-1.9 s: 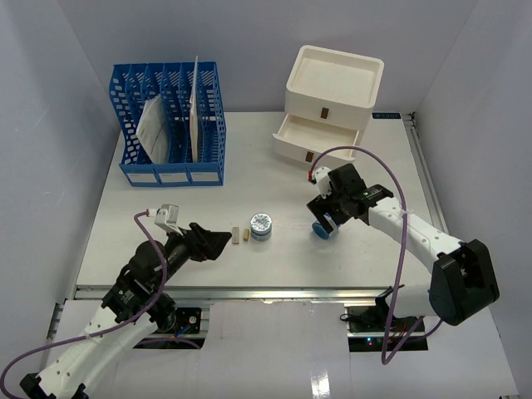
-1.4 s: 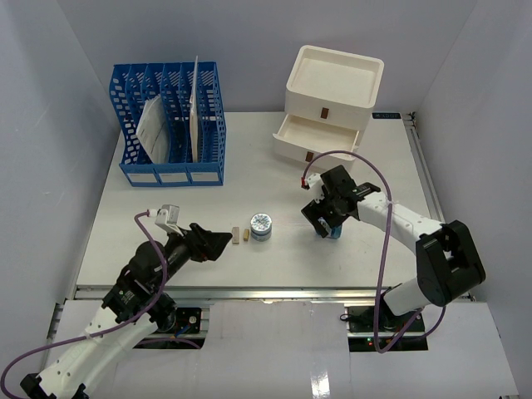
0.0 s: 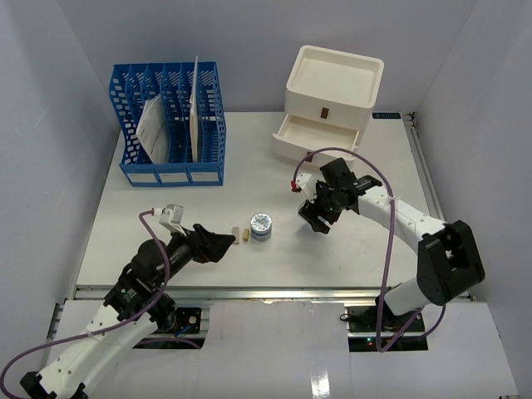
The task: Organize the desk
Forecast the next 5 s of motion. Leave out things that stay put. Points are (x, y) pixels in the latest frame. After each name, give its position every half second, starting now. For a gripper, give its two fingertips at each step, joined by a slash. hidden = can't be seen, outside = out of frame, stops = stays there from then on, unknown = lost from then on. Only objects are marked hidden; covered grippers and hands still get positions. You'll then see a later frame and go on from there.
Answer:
blue jar with patterned lid: hidden (307, 175) hidden hidden hidden (326, 137) stops
blue jar with patterned lid: (261, 227) (261, 227) (261, 227) (261, 227) (261, 227) (261, 227) (260, 227) (258, 228) (262, 231) (268, 233) (276, 235)
robot's left gripper: (216, 233)/(234, 236) (218, 235)/(236, 238) (219, 235)/(237, 238) (227, 236)/(245, 239) (238, 228)/(260, 231) (255, 215)/(280, 223) (251, 214)/(276, 224) (247, 213)/(271, 224) (248, 220)/(267, 228) (251, 228)/(270, 229) (264, 232)/(279, 230)
robot's right gripper: (314, 229)/(323, 211) (310, 191)/(321, 172) (324, 152)/(340, 135) (326, 147)/(344, 126) (305, 198)/(314, 173) (317, 208)/(328, 185) (318, 209)/(328, 187) (319, 210)/(329, 188) (320, 210)/(329, 188) (310, 233)/(314, 208) (271, 242)/(273, 214)

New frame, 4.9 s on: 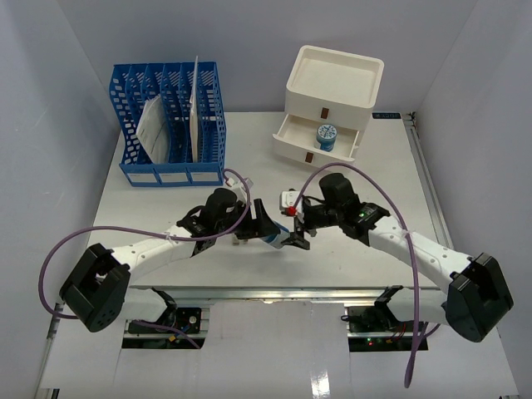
blue jar with patterned lid: (326, 137) (326, 137) (326, 137) (326, 137) (326, 138) (327, 139) (327, 140) (327, 140) (327, 140) hidden (321, 125)
blue jar with patterned lid: (276, 235) hidden hidden (283, 197) (290, 172) (298, 146) (301, 138) (301, 138) (300, 137) (300, 137) hidden
robot's left gripper: (263, 232)/(279, 230) (265, 227)/(279, 225) (260, 221)/(274, 217) (215, 190)/(236, 189) (204, 211)/(226, 215) (204, 214)/(226, 219) stops
robot's right gripper: (280, 242)/(280, 213) (268, 241)/(274, 214) (267, 235)/(270, 213) (288, 181)/(297, 161) (290, 136)/(301, 117) (293, 131)/(310, 108) (319, 130)/(346, 124) (316, 140)/(341, 137) (316, 138)/(338, 136) (319, 138)/(338, 132) (309, 128)/(323, 113)

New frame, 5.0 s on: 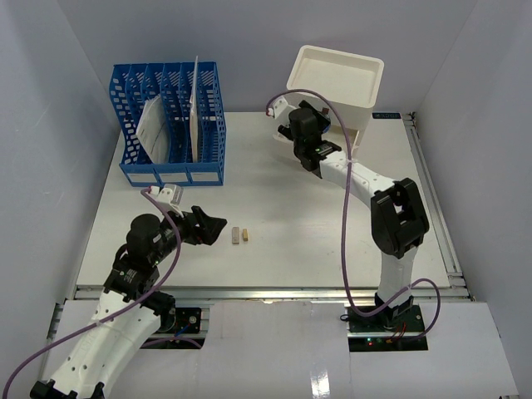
blue jar with patterned lid: (321, 125) (327, 121) (333, 123) (338, 125) (344, 129) (349, 132) hidden (338, 141) stops
robot's left gripper: (203, 215)/(225, 219) (203, 215)/(225, 219) (203, 215)/(225, 220) (203, 215)/(225, 220) (204, 215)/(225, 220) (204, 216)/(225, 220) (204, 216)/(225, 220) (204, 216)/(226, 220) (205, 216)/(226, 221) (207, 217)/(228, 222) (222, 216)/(240, 222)
robot's right gripper: (309, 128)/(323, 113) (317, 131)/(325, 113) (324, 134)/(331, 117) (341, 148)/(348, 130) (344, 149)/(351, 131) (350, 150)/(358, 131) (320, 147)/(335, 124) (340, 142)/(365, 131) (328, 142)/(352, 136) (325, 139)/(350, 134) (329, 141)/(348, 137)

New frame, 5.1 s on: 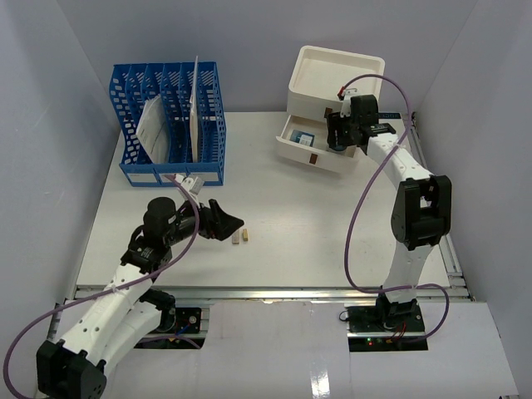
blue jar with patterned lid: (338, 141) (339, 144) (331, 143) (325, 147) (321, 153) (323, 152) (330, 141) (336, 135) (338, 138) (338, 144) hidden
robot's left gripper: (225, 215)/(243, 221) (247, 188)/(263, 199) (288, 141)/(300, 163) (312, 144)/(320, 171) (312, 140)/(321, 167) (317, 149)/(322, 169) (316, 149)/(322, 171) (336, 120)/(339, 143) (336, 126)/(336, 153) (333, 120)/(337, 147) (257, 144)/(259, 145)
robot's right gripper: (330, 141)/(348, 137) (333, 140)/(350, 143) (331, 134)/(342, 141) (326, 140)/(336, 145) (319, 149)/(330, 152) (317, 155)/(328, 157) (318, 156)/(335, 156) (348, 157)/(373, 157) (359, 157)/(385, 158) (356, 164)/(381, 161) (313, 194)/(317, 184)

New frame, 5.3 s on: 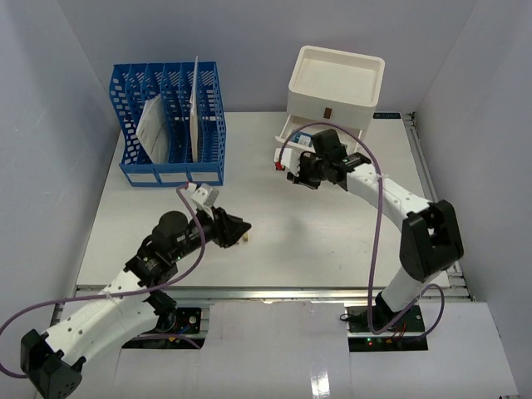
blue jar with patterned lid: (303, 139) (305, 137) (308, 134) (310, 133) (314, 134) (317, 134) stops
white drawer cabinet: (334, 98) (336, 97) (338, 96) (340, 95) (342, 95) stops
white drawer with brown handle: (320, 144) (323, 142) (326, 140) (329, 139) (333, 139) (336, 139) stops
robot's left gripper: (242, 218)/(250, 223) (233, 232)/(242, 236) (234, 232)/(244, 236) (236, 231)/(246, 235) (235, 231)/(245, 236) (250, 216)/(260, 219) (279, 170)/(293, 171) (284, 161)/(298, 160) (279, 165)/(293, 164) (274, 166)/(289, 165) (258, 174)/(273, 174)
robot's right gripper: (296, 181)/(296, 176) (294, 161)/(300, 144) (319, 161)/(320, 159) (350, 169)/(353, 160) (352, 171)/(355, 160) (356, 170)/(358, 160) (358, 172)/(360, 161) (370, 177)/(371, 167) (376, 173)/(377, 165) (375, 176)/(378, 166) (343, 173)/(350, 153)

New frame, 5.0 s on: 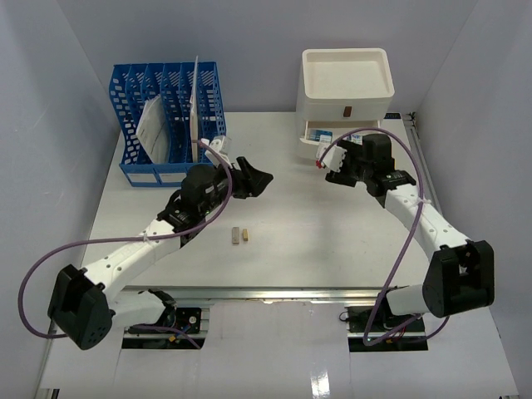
blue jar with patterned lid: (357, 140) hidden hidden (352, 148) (309, 162) (293, 165) (301, 164) (306, 162) (314, 158) (328, 152) hidden
blue jar with patterned lid: (320, 136) (320, 136) (318, 138) (315, 140) (286, 141) (275, 140) (279, 140) (282, 140) (289, 139) (299, 136) hidden
white drawer cabinet: (345, 96) (345, 96) (345, 98) (344, 100) (339, 117) (336, 124) (338, 120) (338, 117) stops
white drawer with brown handle: (340, 141) (340, 141) (337, 143) (334, 145) (303, 154) (292, 155) (298, 155) (300, 153) (307, 151) (316, 148) (321, 146)
robot's left gripper: (256, 175)/(271, 175) (232, 201)/(247, 202) (226, 214)/(241, 215) (233, 218)/(247, 218) (259, 207)/(274, 207) (255, 191)/(266, 190) (283, 179)/(291, 179) (251, 190)/(259, 188) (312, 173)/(319, 173) (287, 179)/(295, 177) (285, 160)/(292, 157)
robot's right gripper: (339, 170)/(347, 149) (299, 109)/(314, 85) (320, 111)/(335, 89) (325, 109)/(330, 99) (292, 115)/(297, 107) (291, 115)/(296, 107) (297, 112)/(302, 106) stops

